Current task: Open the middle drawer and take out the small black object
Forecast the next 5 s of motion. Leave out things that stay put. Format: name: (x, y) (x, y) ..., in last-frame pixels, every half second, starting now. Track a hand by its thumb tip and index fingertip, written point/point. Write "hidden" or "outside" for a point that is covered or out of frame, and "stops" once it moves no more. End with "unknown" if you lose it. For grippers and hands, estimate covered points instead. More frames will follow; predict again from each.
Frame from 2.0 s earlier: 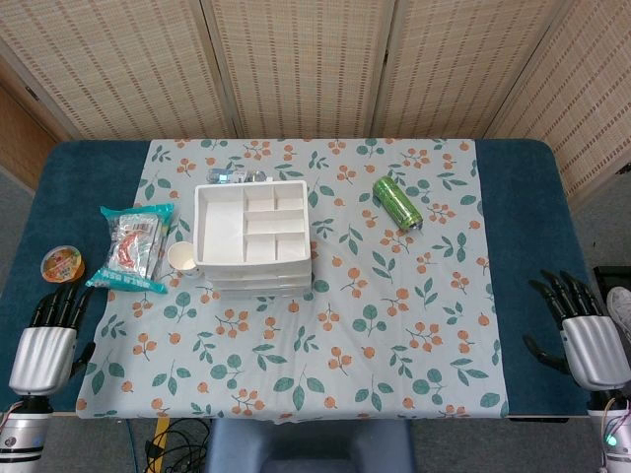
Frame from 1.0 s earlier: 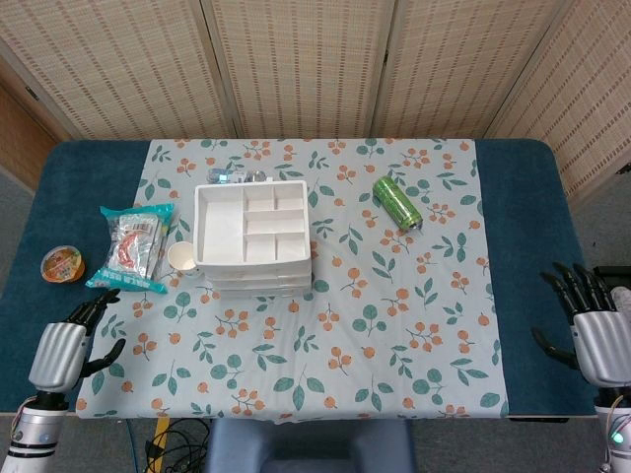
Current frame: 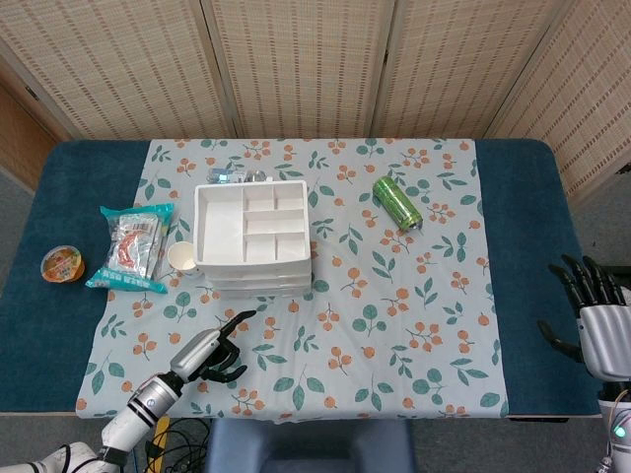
left hand: (246, 368)/(255, 312) (263, 354)/(270, 301) (269, 339)/(271, 288) (275, 332)/(273, 285) (276, 326)/(275, 284) (274, 327)/(275, 286) (276, 327)/(273, 285) (278, 327)/(279, 290) (274, 334)/(277, 295) (268, 346)/(273, 300) (253, 341)/(264, 297)

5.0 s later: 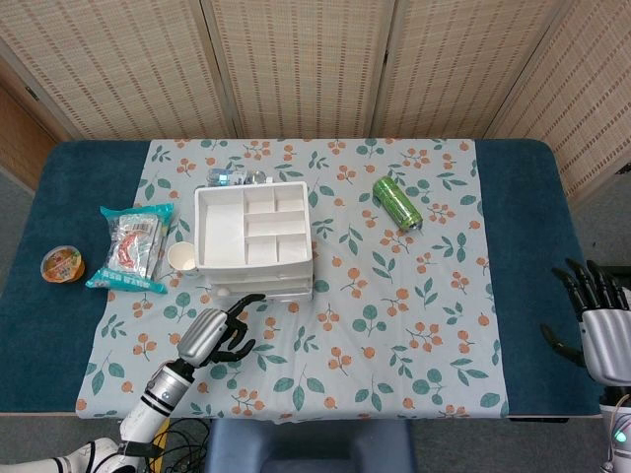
clear plastic middle drawer: (261, 280) (261, 280) (262, 288) (262, 302) (260, 313) stops
small black object: hidden hidden hidden (279, 286) (280, 297) (280, 297) (280, 297) (280, 297) (280, 297) (280, 297) (276, 301)
left hand: (253, 341)/(264, 297) (251, 337)/(263, 289) (252, 341)/(267, 307) (249, 350)/(266, 324) (245, 363)/(263, 337) (241, 356)/(263, 322) (243, 325)/(259, 310) (246, 320)/(272, 301) (248, 319)/(279, 294) (251, 320)/(276, 298) (248, 327)/(272, 306)

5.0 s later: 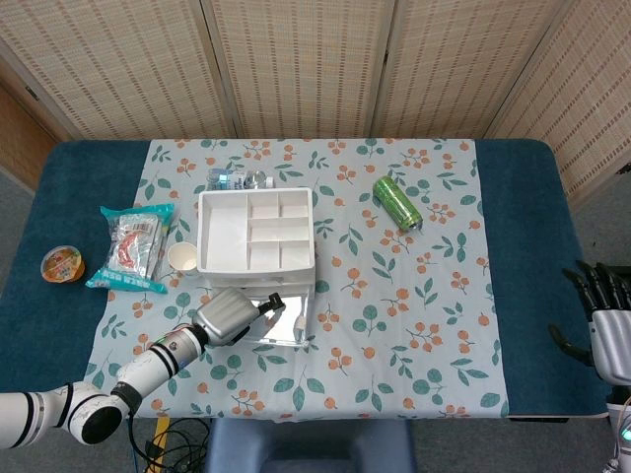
small black object: (276, 301) (269, 300) (269, 302) (267, 303) stops
left hand: (248, 327)/(272, 306) (246, 333)/(271, 315) (248, 321)/(277, 295) (247, 327)/(271, 305) (247, 329)/(273, 301) (249, 324)/(275, 299) (250, 323)/(275, 298) (252, 324)/(274, 302) (256, 320)/(275, 299) (258, 316)/(275, 297) (260, 314)/(275, 297)

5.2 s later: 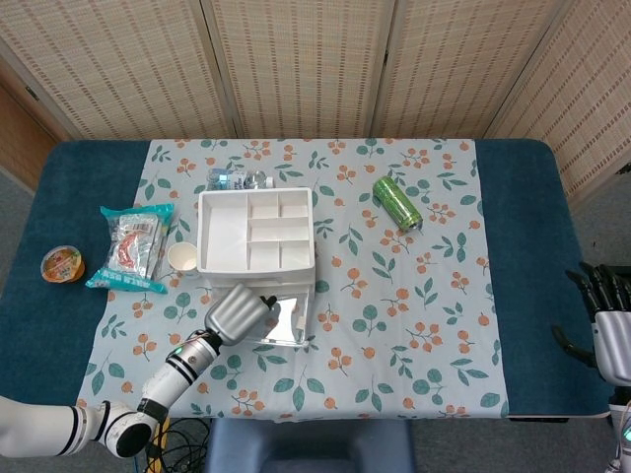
small black object: (264, 304) (265, 304) (266, 304) (266, 304) (267, 305) (265, 308) (266, 323) (266, 348) (265, 369) (272, 370) (274, 377)
left hand: (261, 313)/(275, 299) (263, 312)/(277, 298) (265, 312)/(279, 297) (266, 311)/(280, 296) (267, 312)/(280, 298) (265, 316)/(279, 303) (266, 330)/(281, 319) (266, 356)/(281, 348) (264, 376)/(279, 369) (267, 376)/(280, 361) (261, 369)/(276, 352)

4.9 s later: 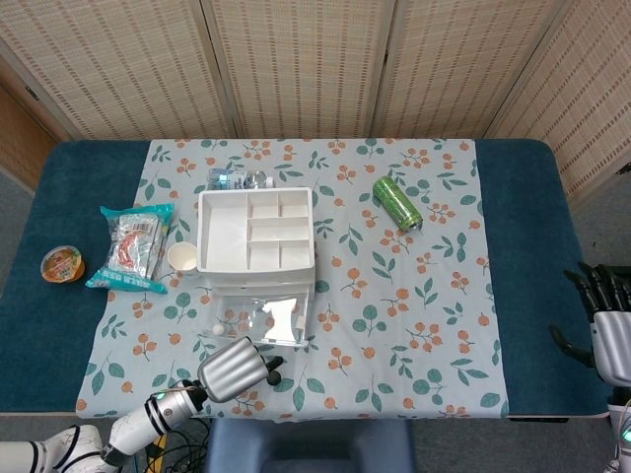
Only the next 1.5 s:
left hand: (267, 377)/(282, 361) (216, 337)/(232, 317) (133, 320)/(139, 288) (79, 323)/(75, 284)
right hand: (551, 326)/(565, 272) (552, 326)/(565, 271) (542, 324)/(552, 268) (530, 323)/(536, 267)

